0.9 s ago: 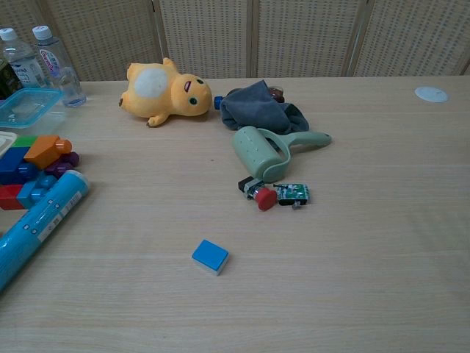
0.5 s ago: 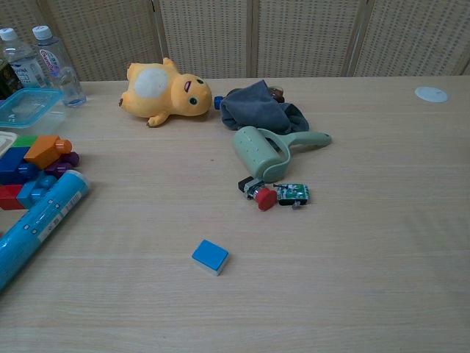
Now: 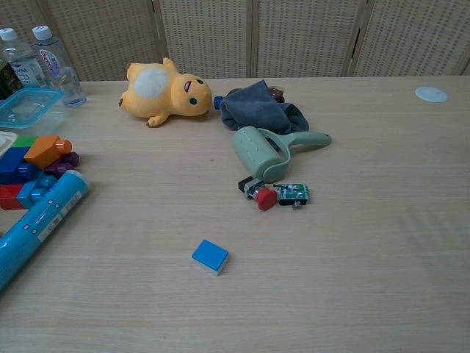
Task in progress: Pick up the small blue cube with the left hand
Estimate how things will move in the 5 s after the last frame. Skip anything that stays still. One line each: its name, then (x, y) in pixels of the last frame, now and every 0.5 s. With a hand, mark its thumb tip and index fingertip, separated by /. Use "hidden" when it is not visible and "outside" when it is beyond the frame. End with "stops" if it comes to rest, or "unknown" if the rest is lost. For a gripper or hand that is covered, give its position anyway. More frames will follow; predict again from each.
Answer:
small blue block: (211, 257) (211, 257) (211, 257) (211, 257) (211, 257) (211, 257) (211, 257) (209, 259) (206, 249) (177, 159) hidden
robot hand: outside (40, 170)/(59, 130) (100, 210)/(116, 174) (141, 242)/(157, 207) (172, 259)/(186, 221) (195, 269)/(208, 232) (209, 280)/(219, 242) (214, 277)/(214, 247) (211, 265)/(209, 238) (184, 175)/(181, 146) outside

